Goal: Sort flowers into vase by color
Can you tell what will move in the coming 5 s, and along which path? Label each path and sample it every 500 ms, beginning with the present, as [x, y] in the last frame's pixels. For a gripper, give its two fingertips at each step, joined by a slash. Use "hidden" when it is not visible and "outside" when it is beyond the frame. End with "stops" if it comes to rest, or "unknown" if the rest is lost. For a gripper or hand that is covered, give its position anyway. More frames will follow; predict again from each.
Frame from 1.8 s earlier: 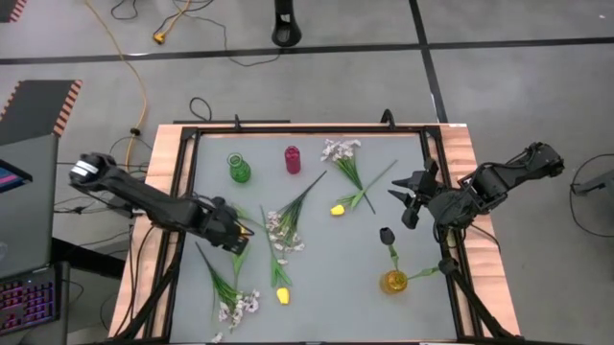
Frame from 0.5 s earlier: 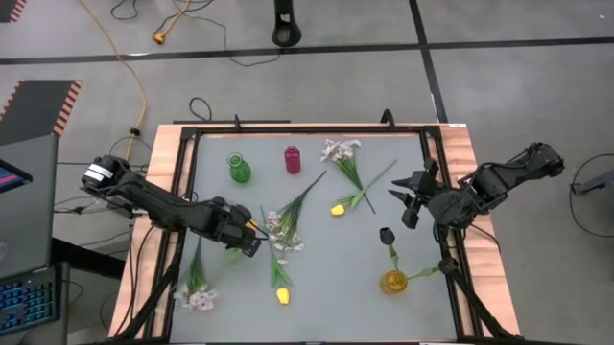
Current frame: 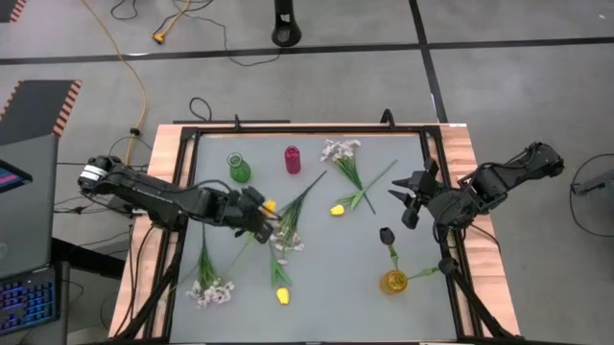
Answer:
yellow tulip: [250, 237] [290, 173] [287, 152] [284, 130] [282, 112] [281, 113] [280, 115] [286, 122] [289, 133] [291, 132] [298, 129]
robot's left gripper: [267, 216]/[267, 216] [296, 158]/[296, 158] [288, 109]/[288, 109] [280, 93]/[280, 93] [280, 93]/[280, 93] [280, 94]/[280, 94] [276, 94]/[276, 94] [286, 101]/[286, 101] [289, 116]/[291, 119] [278, 123]/[285, 134] [270, 140]/[274, 151]

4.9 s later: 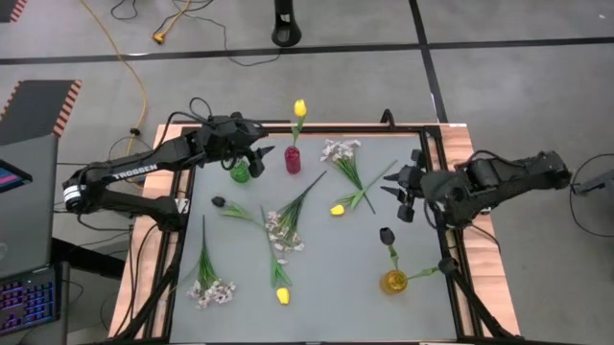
yellow tulip: [361, 192] [361, 192] [361, 192] [361, 192] [361, 192] [360, 183] [360, 169] [356, 159] [348, 157] [338, 158] [325, 163]
robot's left gripper: [269, 136]/[274, 147] [277, 155]/[279, 166] [278, 160]/[281, 172] [278, 160]/[281, 172] [278, 160]/[280, 172] [278, 161]/[280, 172] [278, 161]/[281, 172] [287, 166]/[288, 178] [317, 161]/[319, 174] [328, 154]/[330, 167] [330, 161]/[332, 175]
robot's right gripper: [381, 188]/[384, 179] [376, 177]/[378, 169] [376, 173]/[377, 165] [372, 182]/[372, 175] [373, 190]/[372, 183] [372, 188]/[372, 185] [374, 180]/[374, 178] [365, 156]/[365, 155] [352, 150]/[352, 149] [337, 165]/[337, 164] [325, 171]/[325, 170]

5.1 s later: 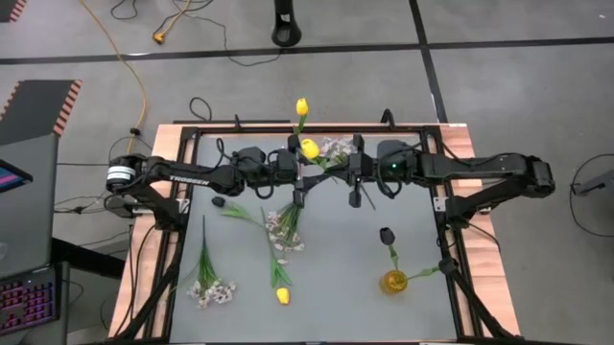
yellow tulip: [322, 164] [321, 158] [319, 155] [300, 133] [285, 115] [286, 116] [285, 116] [284, 126] [283, 139] [277, 141] [274, 142]
robot's left gripper: [330, 161]/[332, 174] [330, 163]/[330, 164] [328, 162]/[328, 162] [307, 138]/[307, 138] [292, 120]/[293, 121] [291, 122]/[291, 122] [290, 124]/[290, 124] [284, 124]/[285, 126] [283, 128]/[288, 135] [263, 131]/[267, 139] [261, 129]/[266, 137]
robot's right gripper: [325, 171]/[325, 170] [326, 171]/[326, 169] [326, 172]/[326, 168] [330, 170]/[333, 157] [333, 169]/[336, 156] [333, 169]/[336, 157] [333, 169]/[336, 157] [333, 169]/[336, 157] [338, 161]/[343, 151] [349, 155]/[356, 147] [347, 161]/[354, 153]

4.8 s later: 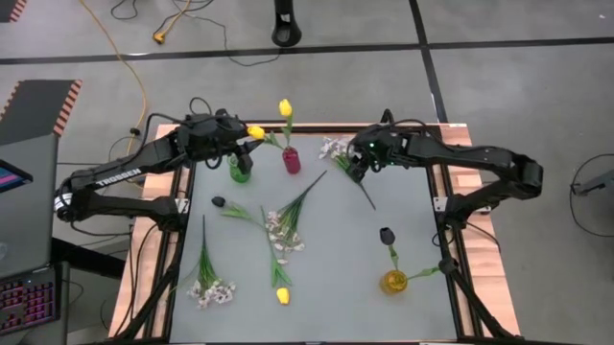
white flower bunch: [347, 166] [347, 166] [347, 166] [347, 166] [347, 166] [347, 166] [345, 166] [345, 163] [350, 150] [347, 142] [342, 139]
robot's left gripper: [259, 132]/[263, 139] [272, 127]/[276, 135] [269, 134]/[273, 142] [250, 148]/[254, 156] [258, 168]/[260, 176] [263, 177]/[265, 185] [265, 178]/[267, 186] [265, 178]/[267, 186] [271, 179]/[272, 188] [293, 186]/[294, 195] [317, 179]/[318, 189]
robot's right gripper: [347, 160]/[354, 151] [348, 160]/[354, 152] [348, 160]/[354, 152] [352, 164]/[359, 156] [356, 172]/[363, 165] [353, 177]/[360, 171] [353, 179]/[360, 173] [357, 178]/[357, 177] [361, 161]/[362, 161] [367, 145]/[368, 145] [352, 160]/[352, 159]

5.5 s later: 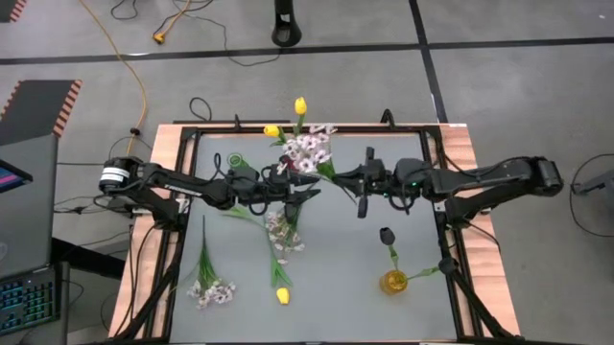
white flower bunch: [317, 161] [308, 169] [307, 170] [306, 171] [305, 171] [300, 172] [263, 157] [226, 142] [206, 133] [214, 133] [226, 137]
robot's left gripper: [320, 181]/[321, 190] [320, 179]/[322, 189] [320, 177]/[321, 186] [320, 177]/[321, 185] [320, 181]/[320, 181] [315, 182]/[315, 183] [263, 160]/[263, 161] [214, 136]/[215, 137] [222, 145]/[222, 145] [222, 143]/[223, 143] [223, 139]/[230, 145]
robot's right gripper: [332, 178]/[333, 176] [321, 183]/[321, 181] [319, 184]/[319, 182] [319, 187]/[319, 186] [319, 186]/[319, 184] [317, 185]/[319, 174] stops

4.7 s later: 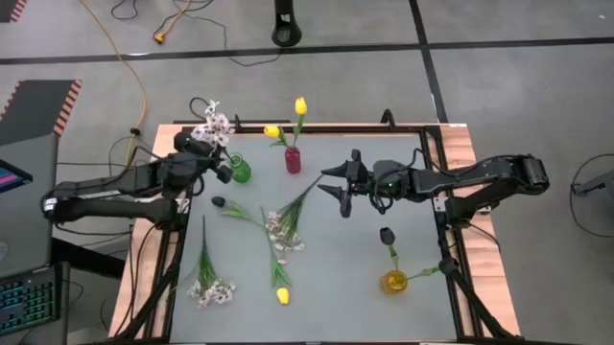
white flower bunch: [217, 133] [231, 139] stops
white flower bunch: [292, 218] [292, 218] [292, 218] [292, 218] [292, 218] [292, 218] [292, 218] [291, 217] [291, 216] [295, 216] [305, 205]
robot's left gripper: [223, 141]/[225, 143] [220, 137]/[229, 145] [216, 151]/[223, 161] [225, 178]/[229, 187] [237, 187]/[240, 197] stops
robot's right gripper: [318, 186]/[322, 172] [318, 186]/[322, 172] [319, 186]/[322, 173] [302, 194]/[303, 181] [295, 202]/[295, 190] [299, 205]/[296, 194] [302, 204]/[299, 193] [302, 205]/[298, 195] [308, 207]/[306, 202] [311, 207]/[311, 206] [326, 196]/[325, 196]

